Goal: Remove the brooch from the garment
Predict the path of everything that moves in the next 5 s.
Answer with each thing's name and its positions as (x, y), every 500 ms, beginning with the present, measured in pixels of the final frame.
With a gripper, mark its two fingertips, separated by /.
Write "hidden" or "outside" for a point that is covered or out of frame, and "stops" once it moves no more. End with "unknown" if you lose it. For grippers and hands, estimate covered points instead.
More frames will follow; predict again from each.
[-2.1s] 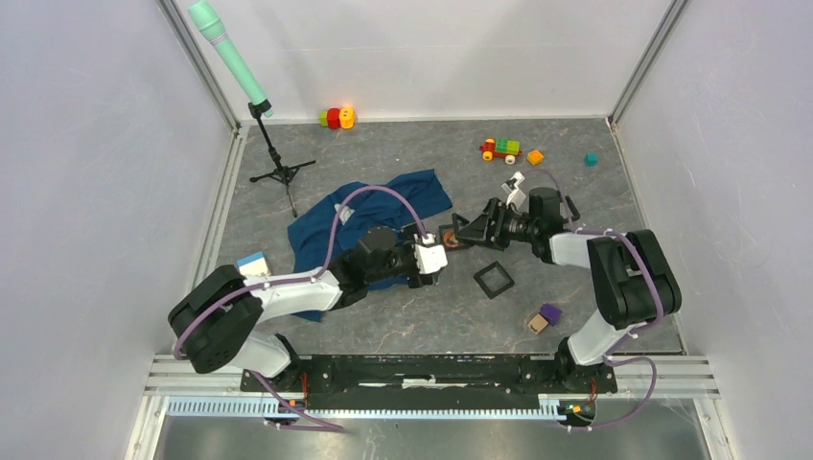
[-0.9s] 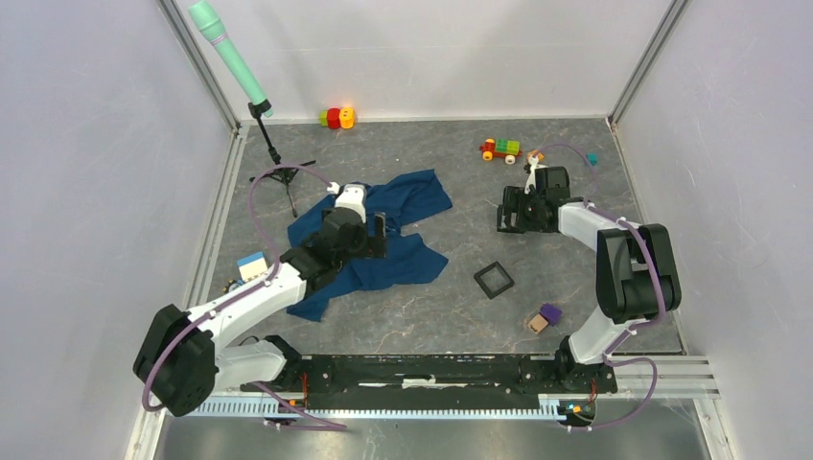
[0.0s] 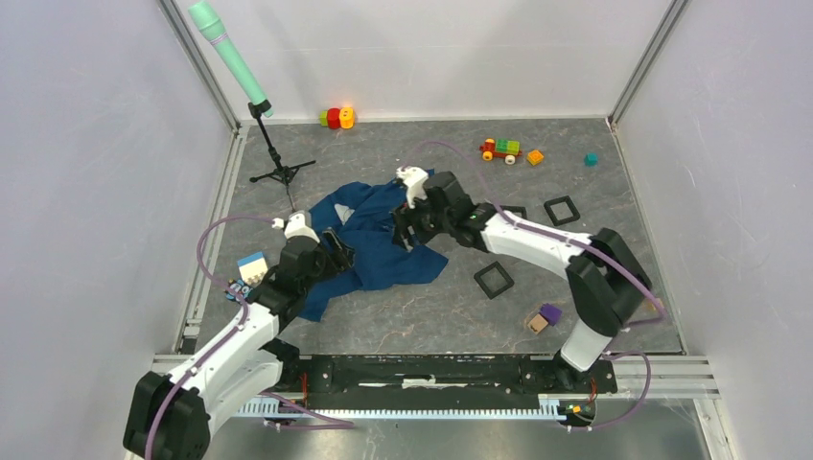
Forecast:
left gripper: (348, 268)/(353, 252) (341, 268)/(349, 255) (350, 266)/(359, 254) (362, 254)/(375, 244) (368, 251)/(380, 240) (371, 255)/(380, 247) (369, 257)/(376, 250) (367, 255)/(374, 248) (366, 258)/(373, 252) (367, 256)/(373, 250) (366, 251)/(372, 245)
right gripper: (406, 250)/(394, 239) (393, 250)/(382, 241) (415, 239)/(408, 235) (412, 244)/(406, 240) (410, 244)/(404, 240) (410, 245)/(404, 241) (410, 249)/(404, 245) (410, 249)/(404, 245) (414, 247)/(408, 243) (421, 245)/(415, 241) (426, 245)/(418, 240)

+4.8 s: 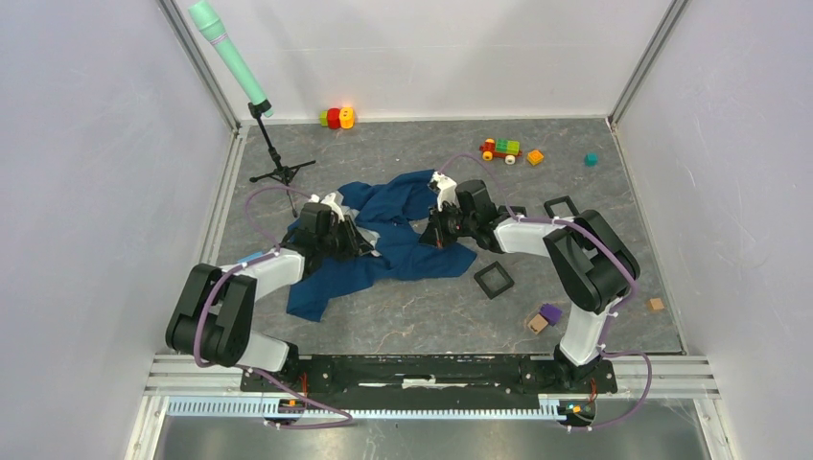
round orange and white brooch: hidden hidden (365, 227) (376, 220) (381, 217) (385, 220) (385, 231) (384, 236) (379, 240) (375, 244) (375, 248)
left gripper: (368, 254)/(375, 248) (363, 249)/(368, 242) (360, 240)/(365, 234) (371, 234)/(374, 228) (376, 230)/(380, 225) (376, 241)/(385, 231) (380, 234)/(386, 225) (381, 233)/(386, 226) (378, 238)/(383, 233) stops
right gripper: (424, 244)/(418, 240) (427, 246)/(418, 240) (420, 242)/(410, 235) (403, 234)/(397, 228) (393, 236)/(388, 230) (396, 235)/(391, 231) (398, 245)/(393, 241) (396, 251)/(391, 247) stops

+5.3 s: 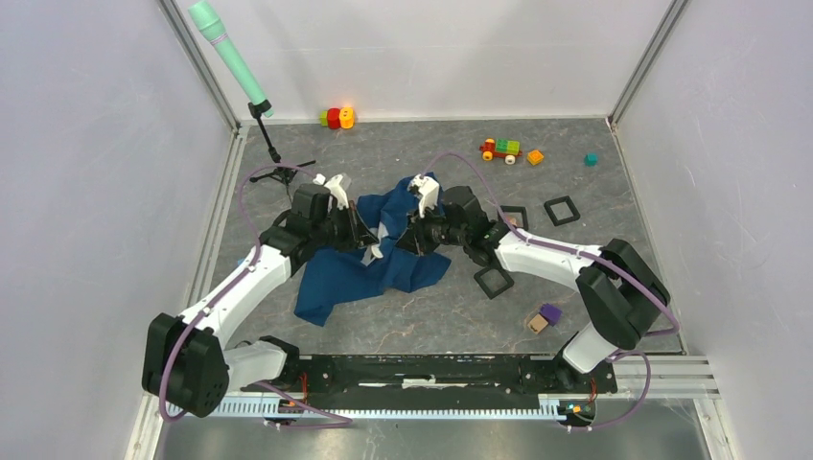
round orange and white brooch: (376, 250) (379, 245) (382, 235) (384, 232) (385, 232) (385, 233) (386, 234) (385, 232) (382, 229) (380, 224) (381, 219)
left gripper: (375, 244)/(379, 239) (377, 240)/(381, 235) (377, 233)/(381, 226) (379, 230)/(383, 223) (380, 229)/(384, 223) (380, 231)/(384, 224) (381, 231)/(384, 224) (380, 230)/(384, 223) (378, 226)/(382, 219) (376, 221)/(379, 214) (376, 216)/(379, 209)
right gripper: (399, 248)/(394, 244) (411, 258)/(400, 245) (403, 249)/(390, 234) (396, 239)/(386, 226) (392, 235)/(385, 223) (391, 235)/(385, 225) (393, 236)/(386, 226) (398, 239)/(389, 227) (401, 243)/(390, 229) (398, 242)/(385, 227) (393, 232)/(384, 220)

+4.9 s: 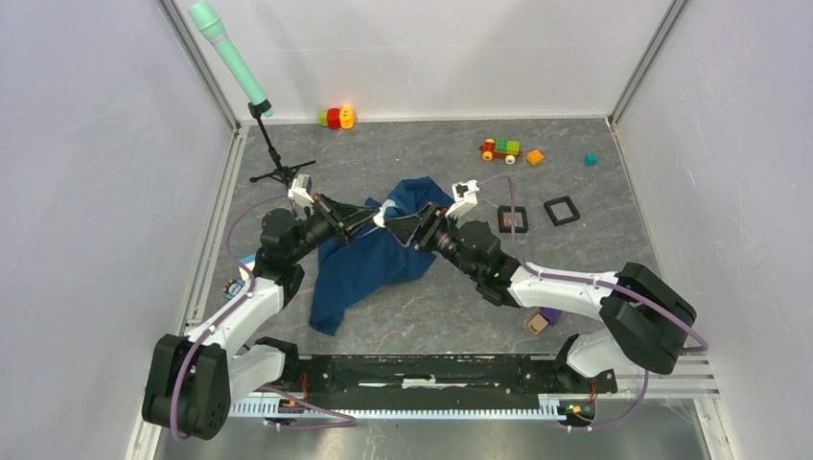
round orange and white brooch: (380, 220) (382, 219) (382, 219) (381, 220) (381, 227) (381, 229) (382, 234) (375, 228) (377, 227) (368, 225) (363, 205)
left gripper: (375, 216)/(379, 210) (377, 215)/(381, 208) (377, 215)/(381, 208) (376, 216)/(380, 210) (376, 225)/(380, 217) (376, 227)/(380, 219) (377, 231)/(381, 225) (373, 225)/(376, 218) (375, 226)/(379, 219) (364, 229)/(368, 223) (360, 210)/(363, 202)
right gripper: (394, 234)/(384, 221) (392, 227)/(385, 217) (388, 223)/(383, 215) (387, 223)/(382, 215) (387, 228)/(382, 221) (388, 231)/(383, 223) (390, 237)/(385, 230) (399, 248)/(392, 239) (390, 252)/(384, 246) (389, 249)/(383, 242) (395, 253)/(381, 239)

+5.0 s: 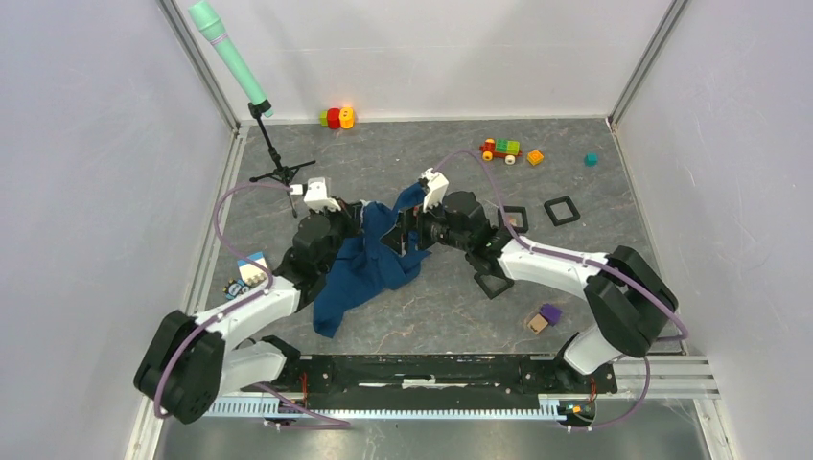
round orange and white brooch: (362, 206) (367, 192) (371, 176) (372, 175) (381, 194) (384, 198) stops
left gripper: (360, 211)/(362, 203) (364, 198)/(366, 190) (367, 182)/(368, 172) (365, 177)/(368, 169) (373, 195)/(377, 188) (376, 200)/(380, 192) stops
right gripper: (395, 253)/(381, 239) (395, 266)/(382, 251) (399, 288)/(387, 276) (423, 258)/(407, 241) (423, 223)/(407, 203) (409, 216)/(397, 200) (396, 211)/(388, 199) (394, 208)/(387, 198) stops

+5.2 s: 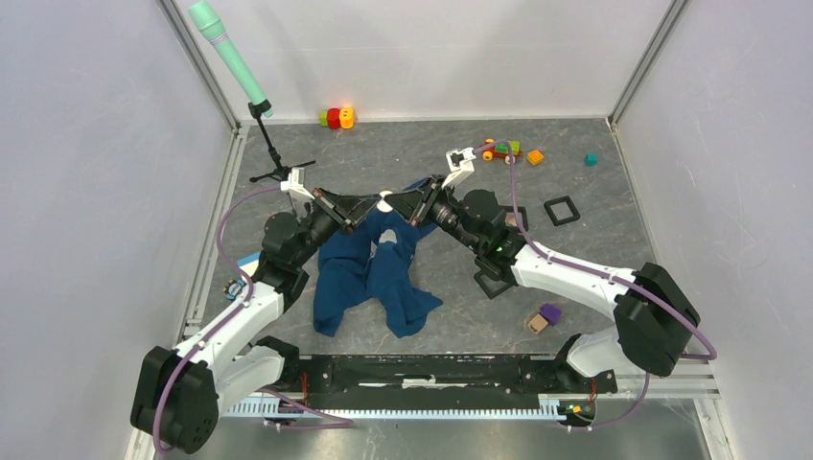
round orange and white brooch: (385, 201) (384, 201) (382, 200) (385, 203) (386, 220) (387, 250) hidden hidden (403, 297) stops
left gripper: (377, 202)/(381, 194) (377, 202)/(381, 194) (376, 202)/(380, 194) (378, 204)/(381, 198) (379, 222)/(383, 215) (387, 258)/(392, 251) (413, 290)/(419, 283) (411, 305)/(423, 306) (405, 300)/(421, 307) stops
right gripper: (390, 205)/(385, 197) (390, 204)/(384, 197) (388, 203)/(382, 194) (394, 210)/(386, 196) (408, 223)/(395, 205) (446, 258)/(432, 238) (464, 276)/(453, 254) (479, 285)/(470, 263) (485, 293)/(474, 270) stops

